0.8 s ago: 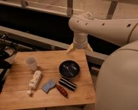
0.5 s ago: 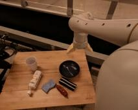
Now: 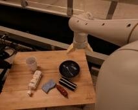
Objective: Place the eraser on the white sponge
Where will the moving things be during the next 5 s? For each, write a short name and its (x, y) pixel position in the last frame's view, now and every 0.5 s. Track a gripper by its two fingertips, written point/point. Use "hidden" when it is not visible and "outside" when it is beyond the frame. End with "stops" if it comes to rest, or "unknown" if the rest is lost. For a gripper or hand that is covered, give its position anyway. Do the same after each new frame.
robot gripper with yellow fingers: (67, 53)/(93, 52) (66, 55)/(91, 53) (66, 57)/(90, 55) (65, 59)/(89, 57) (65, 61)/(88, 59) (64, 63)/(87, 60) (63, 64)/(86, 62) (63, 66)/(84, 64) (62, 68)/(83, 66) (62, 70)/(83, 67) (61, 72)/(82, 69)

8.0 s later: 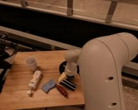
black eraser with white stripes: (68, 84) (68, 84) (68, 84) (67, 83) (65, 82) (64, 81) (63, 80) (61, 79) (60, 78) (58, 77) (57, 76)
robot gripper with yellow fingers: (59, 82)/(79, 78) (60, 83)/(78, 79) (60, 85)/(78, 81) (61, 86)/(76, 81) (60, 85)/(75, 80) (60, 84)/(74, 80) (60, 83)/(73, 79) (59, 82)/(71, 78) (59, 81)/(70, 78) (59, 81)/(69, 77) (58, 80)/(67, 76)

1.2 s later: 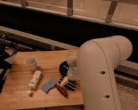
black eraser with white stripes: (67, 84) (66, 83) (65, 82) (63, 81) (62, 80) (61, 79) (59, 78) (58, 77) (56, 76) (55, 75) (54, 76)
robot gripper with yellow fingers: (61, 86)/(77, 81) (60, 85)/(76, 81) (60, 84)/(75, 80) (60, 84)/(73, 79) (60, 83)/(72, 79) (59, 82)/(71, 78) (59, 81)/(69, 77) (59, 80)/(68, 77) (58, 79)/(67, 76) (58, 79)/(66, 76) (56, 79)/(64, 76)

